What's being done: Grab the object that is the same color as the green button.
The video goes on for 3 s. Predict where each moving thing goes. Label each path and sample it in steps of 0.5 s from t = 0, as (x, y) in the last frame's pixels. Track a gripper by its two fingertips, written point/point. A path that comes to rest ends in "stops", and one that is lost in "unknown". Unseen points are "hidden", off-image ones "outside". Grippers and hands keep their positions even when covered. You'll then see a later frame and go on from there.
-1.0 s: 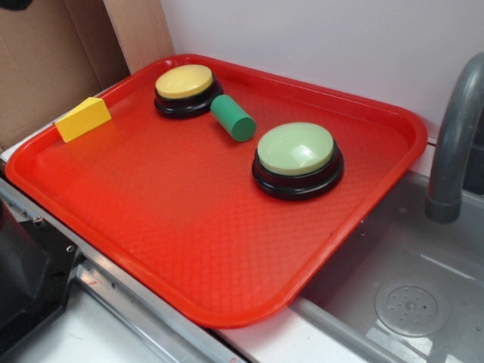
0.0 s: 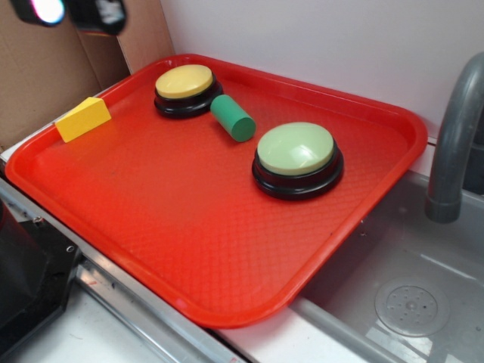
green cylinder block: (233, 118) (233, 118) (237, 118) (246, 117) (242, 116) (209, 114) (160, 105)
robot's right gripper: (63, 26)/(114, 31) (146, 52)/(204, 44) (200, 97)/(256, 86) (225, 133)/(276, 121) (232, 133)/(272, 124) (205, 113)/(244, 113) (135, 113)/(168, 121)

